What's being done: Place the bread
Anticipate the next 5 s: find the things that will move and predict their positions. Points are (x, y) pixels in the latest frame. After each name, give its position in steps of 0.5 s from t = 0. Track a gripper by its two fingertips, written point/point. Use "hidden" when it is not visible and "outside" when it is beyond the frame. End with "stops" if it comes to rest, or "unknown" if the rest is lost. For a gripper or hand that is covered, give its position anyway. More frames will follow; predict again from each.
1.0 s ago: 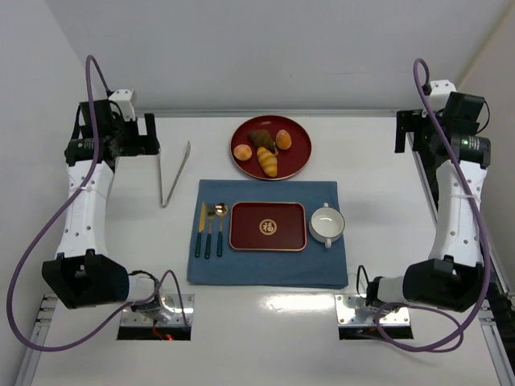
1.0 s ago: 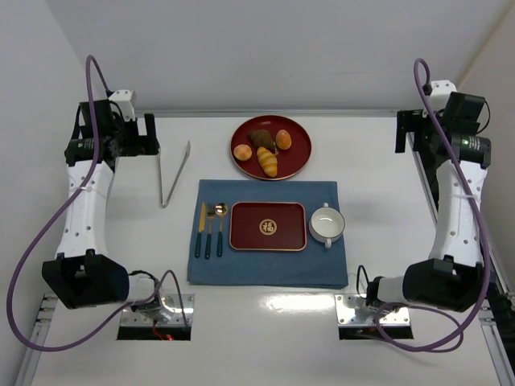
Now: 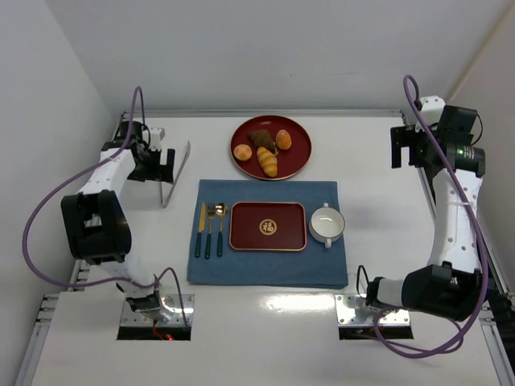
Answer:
metal tongs: (170, 173) (170, 173) (169, 172) (164, 166) (166, 155) (167, 144) (191, 149) (217, 155) (226, 152) (226, 159) (225, 160)
left gripper: (171, 150)/(155, 150) (178, 153)/(163, 154) (177, 152)/(165, 151) (168, 148)/(163, 147) (169, 136)/(163, 135) (170, 124)/(163, 123) (197, 130)/(191, 127) (228, 138)/(223, 133) (238, 136)/(232, 131) (240, 144)/(234, 138) (238, 145)/(233, 140)

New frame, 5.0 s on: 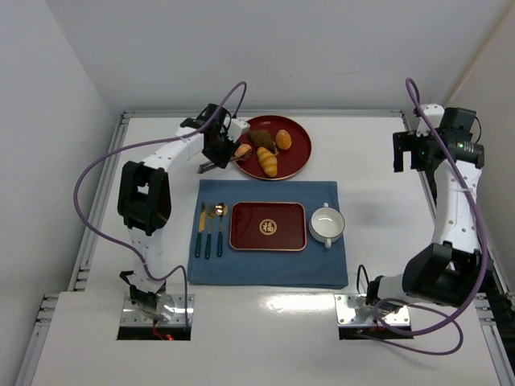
metal tongs: (225, 160) (216, 144) (233, 195) (239, 213) (242, 218) (243, 220) (242, 211) (208, 165) (165, 150) (171, 154) (173, 161)
round bread bun: (243, 152) (238, 135) (265, 196) (267, 217) (268, 223) stops
left gripper: (238, 145)/(233, 140) (229, 130)/(225, 124) (252, 189)/(251, 181) (260, 207)/(259, 199) (264, 212)/(263, 203) (266, 212)/(264, 203) (262, 201)/(260, 191) (218, 153)/(211, 147) (173, 129)/(164, 129) (180, 133)/(170, 133) (180, 132)/(165, 132)
right gripper: (398, 171)/(416, 169) (394, 162)/(410, 159) (396, 157)/(411, 153) (397, 157)/(412, 153) (397, 157)/(413, 152) (399, 156)/(414, 151) (399, 156)/(414, 152) (396, 156)/(411, 152) (391, 154)/(406, 150) (389, 155)/(404, 151) (389, 158)/(405, 154)

